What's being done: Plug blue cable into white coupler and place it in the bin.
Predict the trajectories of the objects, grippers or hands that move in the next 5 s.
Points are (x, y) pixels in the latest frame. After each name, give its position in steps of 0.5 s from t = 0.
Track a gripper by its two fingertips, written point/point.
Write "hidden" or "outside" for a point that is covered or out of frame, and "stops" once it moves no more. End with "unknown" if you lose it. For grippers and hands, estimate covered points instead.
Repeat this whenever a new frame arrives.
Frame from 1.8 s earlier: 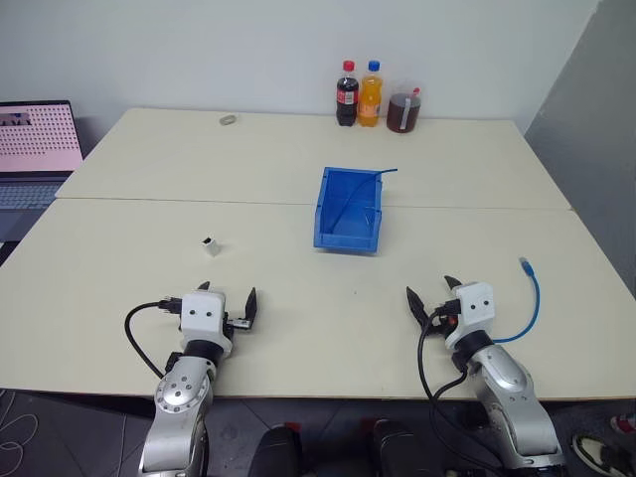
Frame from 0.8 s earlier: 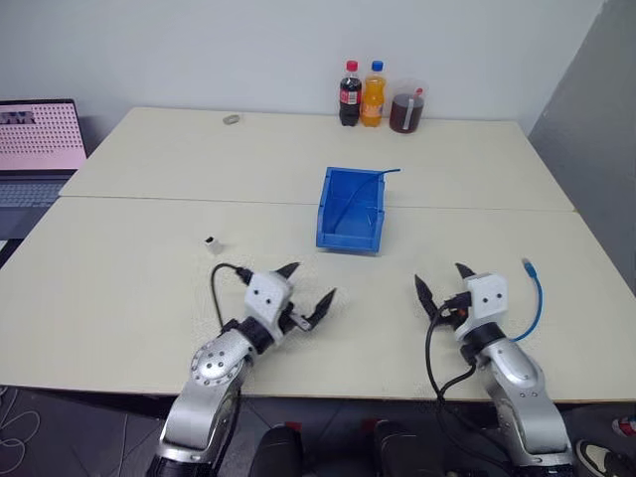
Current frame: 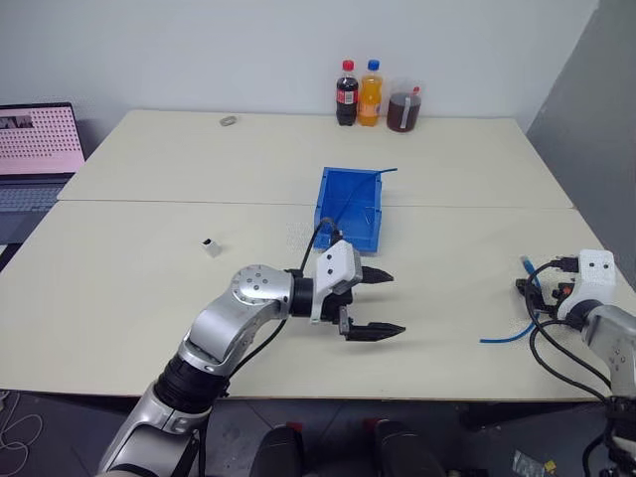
blue ethernet cable: (534, 316) (534, 316) (516, 294) (390, 305) (383, 304) (384, 303) (386, 303) (391, 301) (417, 286) (429, 280) (421, 277)
white coupler: (211, 246) (211, 246) (205, 249) (211, 244) (211, 244) (216, 243) (221, 241) (223, 241) (217, 242) stops
left gripper: (395, 279)/(406, 329) (392, 279)/(402, 330) (346, 305)/(359, 351) (265, 290)/(285, 324) (258, 291)/(277, 324) (289, 284)/(303, 317) (313, 286)/(321, 311) (321, 295)/(325, 307) (349, 293)/(350, 300) (355, 295)/(356, 302) (355, 293)/(355, 301)
right gripper: (517, 286)/(540, 273) (530, 289)/(536, 283) (482, 270)/(485, 265) (346, 294)/(348, 288) (339, 304)/(338, 283) (347, 321)/(352, 286) (351, 325)/(361, 284) (357, 329)/(371, 287) (366, 343)/(384, 302) (363, 306)/(382, 277) (351, 303)/(363, 277)

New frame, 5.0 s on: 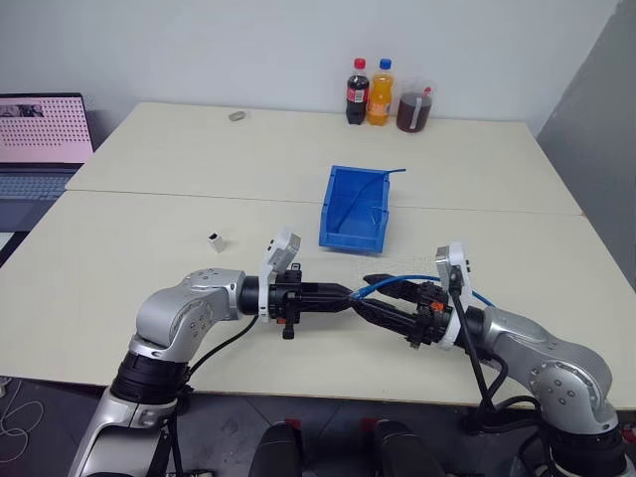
blue ethernet cable: (421, 277) (422, 280) (418, 283) (418, 282) (421, 276) (421, 271) (423, 270) (423, 270) (425, 270) (438, 287) (452, 292)
white coupler: (217, 242) (217, 242) (217, 242) (219, 242) (222, 241) (222, 241) hidden hidden hidden (339, 277) (342, 308)
left gripper: (355, 293)/(355, 301) (356, 296)/(358, 303) (334, 287)/(342, 306) (290, 279)/(315, 297) (228, 266)/(272, 267) (204, 251)/(247, 242) (205, 245)/(241, 234) (212, 245)/(233, 238) (218, 241)/(233, 238) (290, 259)/(303, 265) (343, 302)/(348, 319)
right gripper: (351, 303)/(363, 277) (358, 292)/(361, 285) (355, 297)/(358, 290) (356, 297)/(359, 290) (362, 291)/(364, 284) (363, 287)/(365, 280) (365, 287)/(367, 280) (365, 287)/(367, 280) (365, 287)/(368, 280) (372, 304)/(375, 296) (379, 310)/(382, 302)

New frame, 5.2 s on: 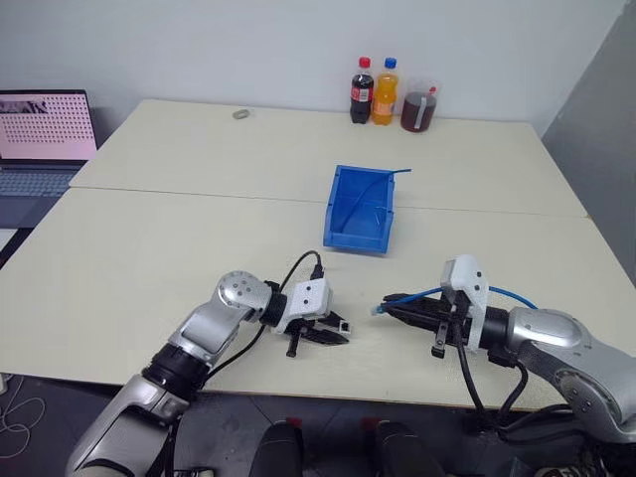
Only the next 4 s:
blue ethernet cable: (455, 288) (421, 282) (418, 286) (417, 276) (409, 275) (408, 277) (413, 268) (416, 219) (419, 170)
white coupler: (344, 329) (351, 326) (351, 327) (352, 327) (352, 328) (351, 330) (355, 321) (363, 271) (372, 222)
left gripper: (348, 322)/(349, 342) (354, 320)/(355, 341) (354, 320)/(356, 340) (354, 320)/(356, 340) (354, 320)/(357, 340) (353, 319)/(357, 341) (351, 305)/(359, 335) (328, 263)/(347, 293) (306, 221)/(336, 251)
right gripper: (381, 306)/(384, 298) (355, 314)/(356, 305) (356, 321)/(358, 313) (353, 320)/(354, 313) (349, 320)/(351, 313) (348, 322)/(350, 315) (355, 315)/(358, 306) (378, 268)/(383, 253) (400, 221)/(408, 201)

